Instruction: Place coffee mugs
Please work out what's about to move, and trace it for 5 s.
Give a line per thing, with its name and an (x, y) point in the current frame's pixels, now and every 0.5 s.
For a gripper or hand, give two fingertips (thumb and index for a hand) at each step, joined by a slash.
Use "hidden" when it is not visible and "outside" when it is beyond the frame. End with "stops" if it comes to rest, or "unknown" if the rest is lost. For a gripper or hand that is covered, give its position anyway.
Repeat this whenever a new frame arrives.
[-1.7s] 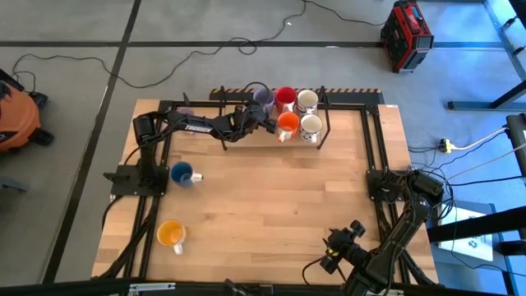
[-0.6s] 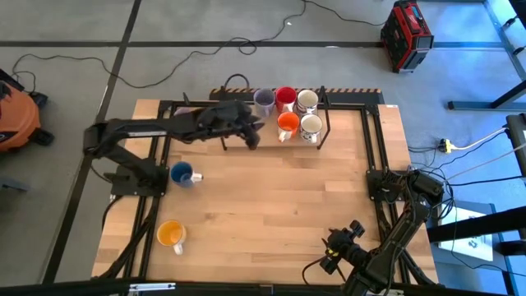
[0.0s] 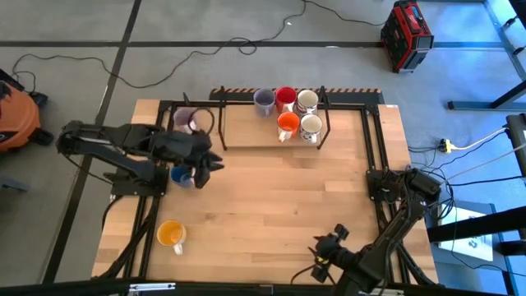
white mug with yellow interior: (172, 235) (172, 235) (172, 235) (172, 235) (172, 235) (172, 235) (172, 234) (177, 233) (203, 228) (238, 214) hidden
robot's left gripper: (222, 160)/(224, 166) (200, 183)/(201, 190) (183, 198)/(182, 204) (181, 198)/(180, 205) (181, 199)/(180, 206) (175, 224)/(173, 231) (168, 243)/(164, 250) (174, 242)/(171, 247) (197, 241)/(197, 242) (236, 218)/(235, 219) (254, 209)/(254, 209)
robot's right gripper: (309, 247)/(314, 238) (274, 243)/(278, 234) (233, 236)/(236, 226) (210, 247)/(212, 237) (194, 253)/(195, 243) (195, 253)/(197, 243) (196, 252)/(198, 242) (201, 255)/(204, 246) (234, 261)/(236, 250) (277, 272)/(281, 261) (304, 270)/(310, 261)

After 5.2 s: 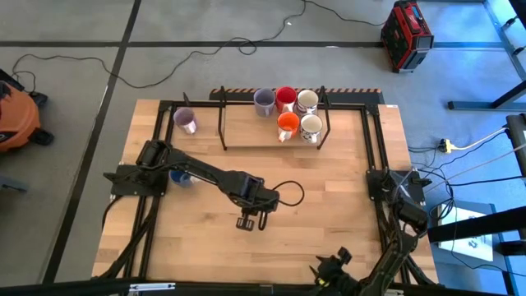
white mug with yellow interior: hidden hidden (256, 196) (256, 196) (256, 196) (255, 194) (255, 174) (258, 153) (260, 140) (262, 127) (264, 127)
robot's left gripper: (256, 209)/(256, 209) (257, 203)/(256, 209) (255, 200)/(253, 207) (222, 197)/(219, 204) (198, 187)/(196, 194) stops
robot's right gripper: (309, 265)/(315, 257) (307, 265)/(313, 257) (298, 261)/(304, 253) (268, 237)/(278, 228) (257, 214)/(267, 207) (260, 209)/(263, 207) (258, 193)/(260, 192) (260, 162)/(262, 162) (262, 145)/(263, 144) (263, 142)/(264, 142) (263, 140)/(266, 140)

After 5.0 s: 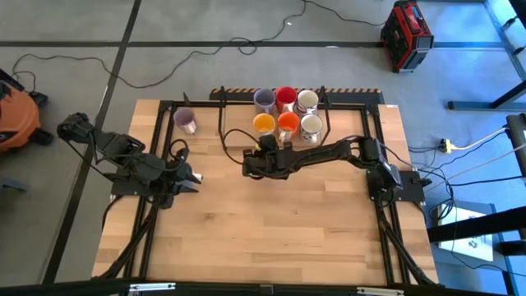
white mug with blue interior: (184, 174) (184, 174) (184, 174) (184, 174) (184, 174) (184, 174) (184, 174) (184, 174) hidden hidden (215, 187)
robot's left gripper: (201, 184)/(199, 191) (201, 184)/(199, 191) (201, 184)/(199, 192) (181, 182)/(181, 188) (178, 186)/(179, 192) (183, 190)/(182, 193) (182, 194)/(182, 194) (183, 177)/(183, 183) (182, 179)/(182, 186) (195, 190)/(194, 191) (218, 200)/(218, 201)
robot's right gripper: (263, 140)/(266, 140) (261, 141)/(268, 140) (260, 146)/(269, 143) (251, 190)/(258, 184) (246, 198)/(253, 192) (246, 199)/(253, 192) (246, 201)/(253, 194) (246, 203)/(253, 196) (246, 204)/(253, 196) (248, 203)/(254, 195) (261, 196)/(267, 188)

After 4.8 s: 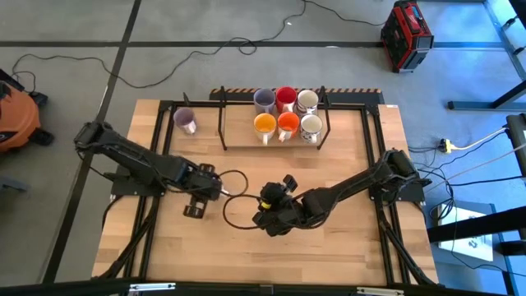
white mug with blue interior: (211, 186) (220, 189) (226, 192) (226, 192) (226, 192) (226, 192) (226, 192) (226, 192) (226, 192) (225, 192) (233, 168)
robot's left gripper: (209, 196)/(208, 197) (223, 203)/(223, 204) (216, 192)/(214, 199) (193, 178)/(192, 186) (191, 177)/(190, 184) (191, 176)/(190, 184) (202, 176)/(202, 184) (222, 178)/(221, 186) (226, 177)/(226, 186) (227, 184)/(227, 185) (239, 159)/(239, 160)
robot's right gripper: (256, 197)/(263, 189) (264, 196)/(270, 188) (259, 198)/(265, 190) (230, 188)/(236, 180) (224, 179)/(229, 171) (225, 187)/(230, 179) (233, 176)/(238, 166) (272, 181)/(278, 170) (287, 193)/(292, 181) (291, 200)/(295, 188) (302, 199)/(306, 187)

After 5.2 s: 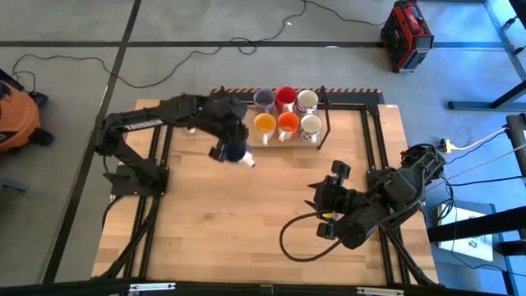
white mug with blue interior: (238, 153) (235, 122) (236, 110) (238, 110) stops
human hand: outside (206, 273)/(177, 254) (209, 269)/(180, 251) (214, 262)/(186, 246) (219, 255)/(192, 241) (221, 251)/(192, 239) (221, 250)/(191, 239) (219, 249)/(188, 240) outside outside outside
robot's left gripper: (243, 140)/(242, 141) (244, 107)/(244, 107) (242, 97)/(241, 97) (246, 103)/(246, 104) (246, 104)/(246, 104) (247, 103)/(246, 104) (248, 100)/(247, 103) (247, 94)/(246, 97) (228, 85)/(230, 89) (190, 106)/(195, 112) (189, 116)/(194, 121)
robot's right gripper: (306, 201)/(309, 188) (305, 199)/(310, 186) (305, 201)/(310, 189) (306, 203)/(310, 191) (306, 203)/(310, 191) (306, 203)/(310, 191) (306, 203)/(310, 191) (306, 204)/(310, 192) (305, 199)/(310, 186) (307, 197)/(312, 185) (314, 204)/(320, 195)

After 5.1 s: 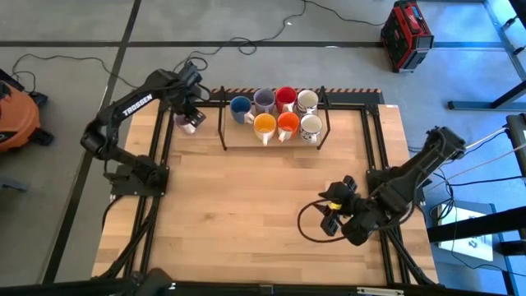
white mug with lilac interior: (185, 120) (187, 123) (189, 125) (183, 123) (183, 123) (183, 115) (193, 99) (210, 96) (229, 118) (239, 129) (240, 131)
robot's left gripper: (187, 115)/(193, 120) (189, 118)/(194, 122) (190, 116)/(196, 120) (189, 120)/(196, 123) (189, 126)/(194, 129) (189, 124)/(190, 124) (190, 96)/(190, 96) (213, 98)/(213, 99) (235, 122)/(235, 122) (243, 133)/(243, 134) (245, 136)/(245, 137)

